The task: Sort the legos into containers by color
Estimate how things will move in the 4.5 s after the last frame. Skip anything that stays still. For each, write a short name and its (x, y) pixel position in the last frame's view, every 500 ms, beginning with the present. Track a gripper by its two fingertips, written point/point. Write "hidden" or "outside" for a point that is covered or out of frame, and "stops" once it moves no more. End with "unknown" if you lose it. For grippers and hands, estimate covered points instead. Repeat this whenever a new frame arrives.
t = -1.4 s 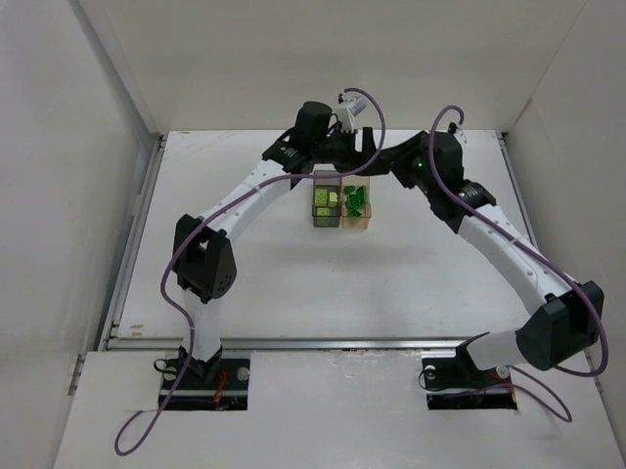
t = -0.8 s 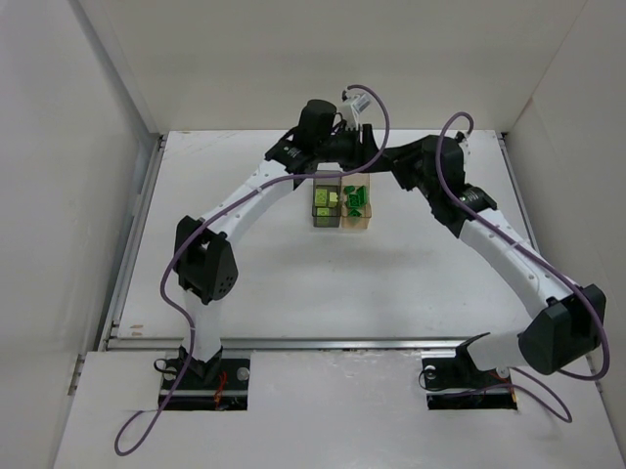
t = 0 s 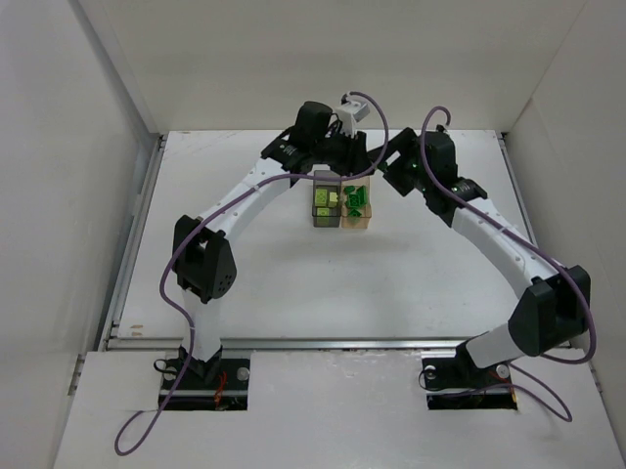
lime green lego brick: hidden (364, 173) (353, 178) (346, 181) (337, 181) (331, 190) stops
dark green lego brick: hidden hidden hidden hidden (369, 180) (368, 186) (353, 190) stops
robot's left gripper: (366, 166)/(374, 170) (358, 170)/(366, 175) (345, 175)/(352, 180) (336, 179)/(344, 184) (327, 177)/(335, 183) (320, 179)/(327, 186) (317, 188)/(324, 194) (306, 178)/(328, 197) (146, 166)/(182, 163) (136, 187)/(176, 180)
robot's right gripper: (367, 153)/(383, 174) (359, 161)/(366, 169) (351, 166)/(358, 173) (342, 170)/(351, 176) (358, 167)/(367, 173) (359, 175)/(374, 182) (350, 183)/(376, 189) (389, 162)/(420, 173) (521, 186)/(549, 219) (523, 194)/(554, 226)

